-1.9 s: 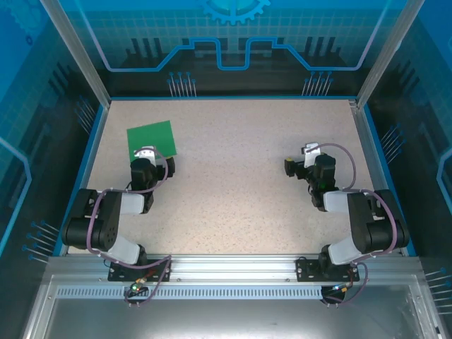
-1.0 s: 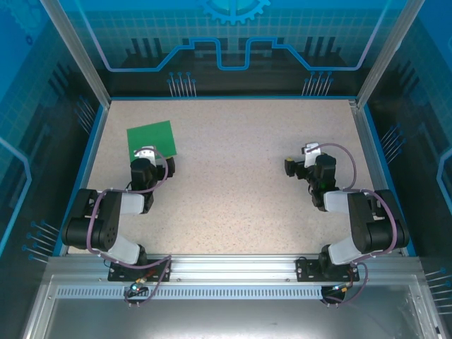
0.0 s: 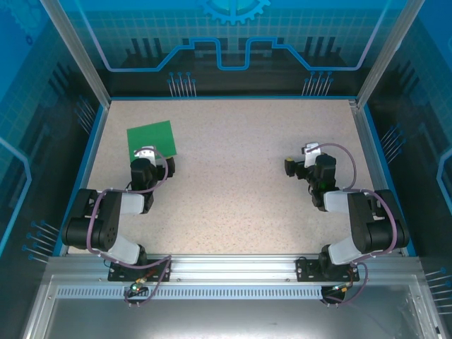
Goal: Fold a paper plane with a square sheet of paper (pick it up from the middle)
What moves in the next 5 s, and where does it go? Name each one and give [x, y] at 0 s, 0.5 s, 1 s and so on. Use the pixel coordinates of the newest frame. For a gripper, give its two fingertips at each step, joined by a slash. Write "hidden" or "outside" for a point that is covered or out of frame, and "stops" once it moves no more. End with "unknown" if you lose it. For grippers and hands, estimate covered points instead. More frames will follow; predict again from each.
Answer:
green square paper sheet: [151, 142] [151, 142] [151, 142] [151, 142] [151, 142] [153, 143] [190, 156] [197, 160] [203, 163] [212, 169] [232, 182]
robot's left gripper: [144, 160]/[167, 158] [144, 160]/[167, 158] [140, 147]/[165, 145] [154, 135]/[175, 125] [159, 142]/[177, 130] [163, 155]/[180, 141] [199, 170]/[217, 159] [200, 176]/[220, 166] [159, 185]/[177, 170] [157, 187]/[175, 173] [160, 188]/[179, 177]
robot's right gripper: [290, 159]/[313, 155] [290, 159]/[313, 155] [289, 160]/[312, 155] [287, 149]/[307, 152] [277, 157]/[293, 161] [280, 159]/[297, 164] [288, 161]/[305, 171] [253, 169]/[272, 176] [208, 165]/[223, 169] [203, 178]/[216, 181] [230, 193]/[243, 194]

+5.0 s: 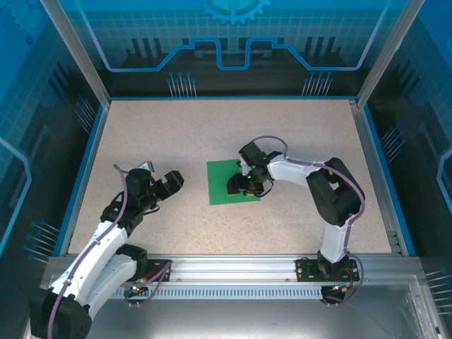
robot's left gripper: [160, 188]/[179, 177] [167, 194]/[186, 184] [171, 192]/[190, 182] [175, 190]/[194, 181] [173, 188]/[192, 179] [173, 189]/[192, 180] stops
robot's right gripper: [230, 193]/[244, 194] [230, 173]/[244, 175] [236, 185]/[249, 189] [230, 172]/[251, 172] [226, 182]/[245, 180] [227, 183]/[247, 182] stops

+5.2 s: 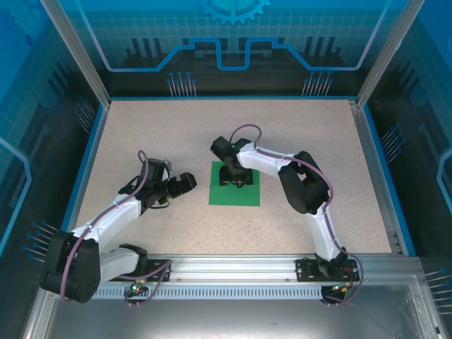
robot's left gripper: [174, 192]/[193, 183] [174, 192]/[193, 183] [174, 192]/[193, 183] [174, 192]/[193, 183] [174, 191]/[193, 182] [174, 191]/[193, 182] [174, 191]/[193, 182] [174, 191]/[193, 182] [173, 191]/[192, 182] [180, 191]/[198, 181] [195, 199]/[214, 189]
robot's right gripper: [228, 185]/[244, 184] [228, 185]/[244, 184] [229, 184]/[242, 184] [231, 184]/[241, 184] [235, 180]/[241, 180] [225, 180]/[246, 179] [226, 186]/[246, 184] [231, 185]/[241, 184] [228, 177]/[234, 177] [230, 184]/[237, 187] [240, 186]/[250, 191]

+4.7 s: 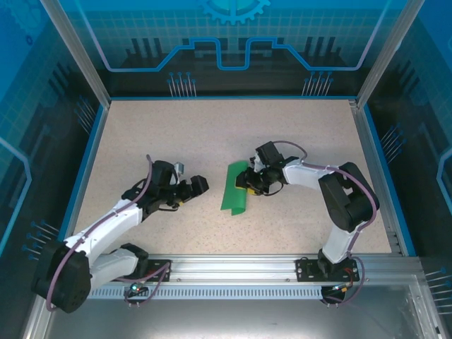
green square paper sheet: [236, 188] [239, 188] [243, 188] [246, 189] stops
robot's left gripper: [189, 196]/[207, 186] [201, 197]/[220, 188] [208, 193]/[227, 184] [219, 191]/[232, 185] [231, 190]/[242, 185] [228, 189]/[239, 184] stops
robot's right gripper: [236, 187]/[244, 190] [241, 186]/[253, 191] [247, 188]/[260, 193] [251, 189]/[265, 193] [252, 191]/[266, 194] [254, 193]/[269, 196] stops

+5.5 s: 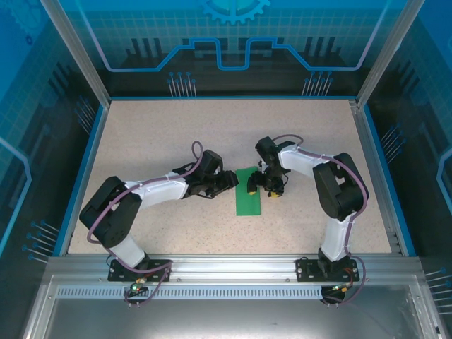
robot's left gripper: [225, 189]/[236, 183] [224, 189]/[235, 184] [229, 187]/[232, 186] [241, 187]/[241, 187] [240, 191]/[240, 191] stops
robot's right gripper: [252, 194]/[269, 196] [252, 194]/[270, 196] [252, 195]/[270, 197] [253, 195]/[270, 197] [253, 195]/[270, 197] [252, 191]/[269, 194] [254, 181]/[254, 181] [253, 188]/[253, 188] [256, 194]/[256, 194] [256, 195]/[256, 195] [257, 200]/[257, 200]

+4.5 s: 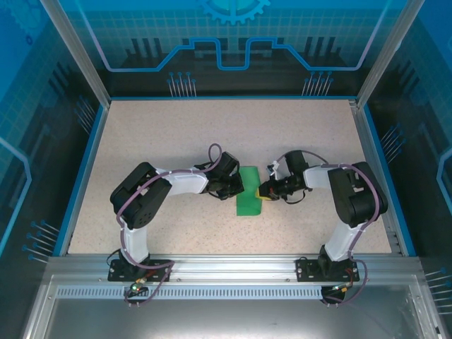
robot's right gripper: [257, 196]/[257, 196] [257, 200]/[257, 200] [258, 207]/[258, 207] [257, 206]/[257, 206] [258, 211]/[258, 211] [258, 213]/[258, 213] [260, 197]/[260, 197] [258, 191]/[258, 191] [259, 192]/[259, 192] [258, 186]/[258, 186] [257, 179]/[257, 179]

